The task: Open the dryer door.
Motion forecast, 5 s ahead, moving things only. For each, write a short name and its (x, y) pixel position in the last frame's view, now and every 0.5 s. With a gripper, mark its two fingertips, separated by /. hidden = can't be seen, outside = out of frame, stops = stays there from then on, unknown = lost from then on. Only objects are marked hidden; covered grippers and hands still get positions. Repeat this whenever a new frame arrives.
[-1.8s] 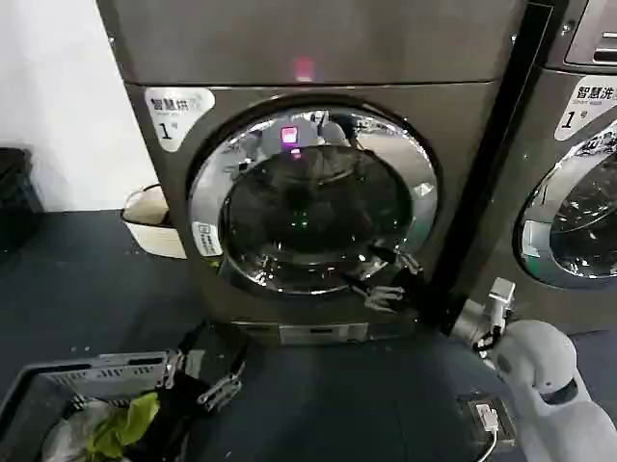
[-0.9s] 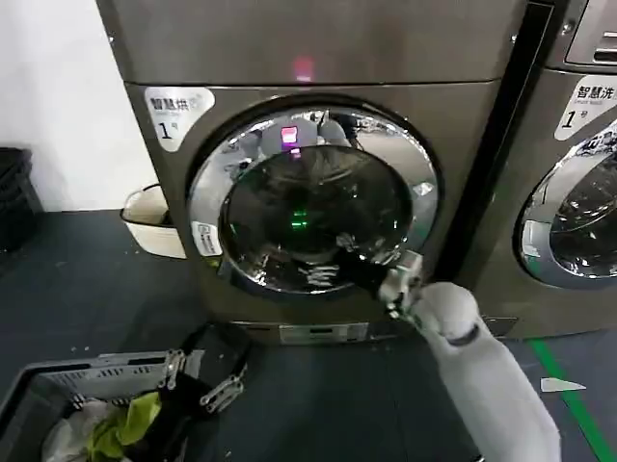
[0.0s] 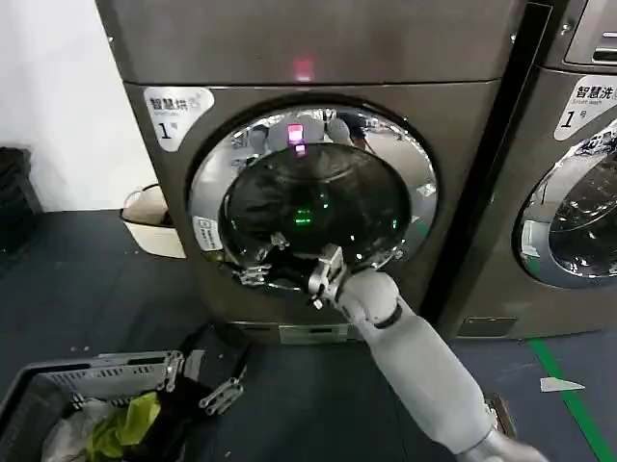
round chrome-rimmed glass dryer door: (314, 200) (315, 199) (315, 198) (313, 203) (311, 213) (309, 223) (311, 234) (314, 242) (319, 247) (323, 252) (352, 275)
left gripper: (208, 324)/(250, 344) (206, 324)/(248, 344) (205, 323)/(247, 343) (197, 318)/(239, 337) (180, 310)/(223, 328) (123, 295)/(168, 308) (99, 282)/(142, 290) (129, 255)/(164, 265) (172, 240)/(200, 259) (211, 259)/(231, 290) (271, 281)/(290, 316)
right gripper: (245, 229)/(217, 262) (229, 226)/(205, 258) (222, 225)/(200, 256) (218, 236)/(195, 269) (219, 256)/(198, 295) (227, 281)/(213, 325) (237, 310)/(236, 359) (247, 329)/(257, 379) (271, 332)/(284, 384) (339, 306)/(345, 352) (460, 265)/(443, 305)

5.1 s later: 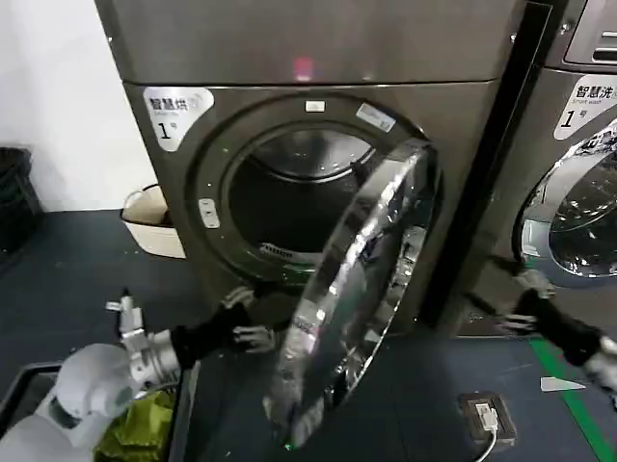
round chrome-rimmed glass dryer door: (359, 281) (428, 295) (497, 310) (523, 297) (537, 278) (551, 258) stops
left gripper: (284, 285)/(303, 320) (358, 304)/(377, 347) (433, 323)/(452, 374) (477, 316)/(498, 367) (514, 303)/(537, 351) (550, 290)/(577, 335) (518, 276)/(545, 321) (441, 273)/(463, 319) (339, 295)/(355, 340) (265, 318)/(268, 362) (191, 342)/(181, 384)

